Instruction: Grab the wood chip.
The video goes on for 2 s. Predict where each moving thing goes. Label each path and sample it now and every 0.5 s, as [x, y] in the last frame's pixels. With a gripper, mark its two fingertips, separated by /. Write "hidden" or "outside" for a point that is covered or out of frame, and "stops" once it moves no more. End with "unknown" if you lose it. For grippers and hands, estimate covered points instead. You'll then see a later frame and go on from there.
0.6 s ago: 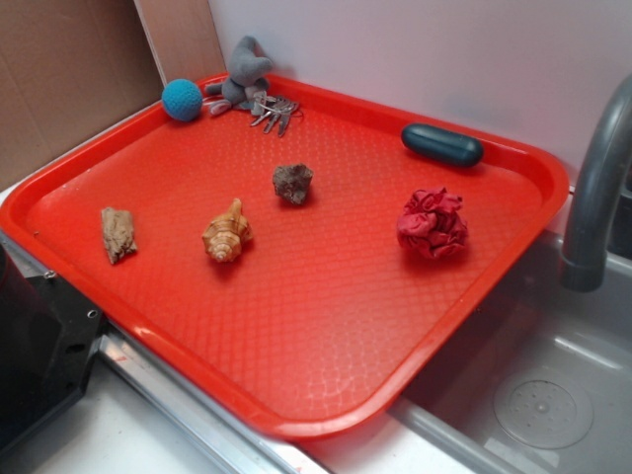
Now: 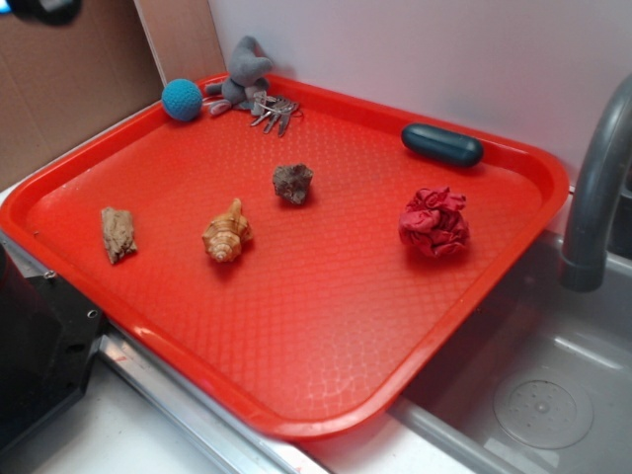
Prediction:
robot's right gripper: outside/[48, 17] [36, 145]/[104, 142] [74, 209]/[141, 207] [116, 234]/[178, 235] [134, 220]/[168, 223]

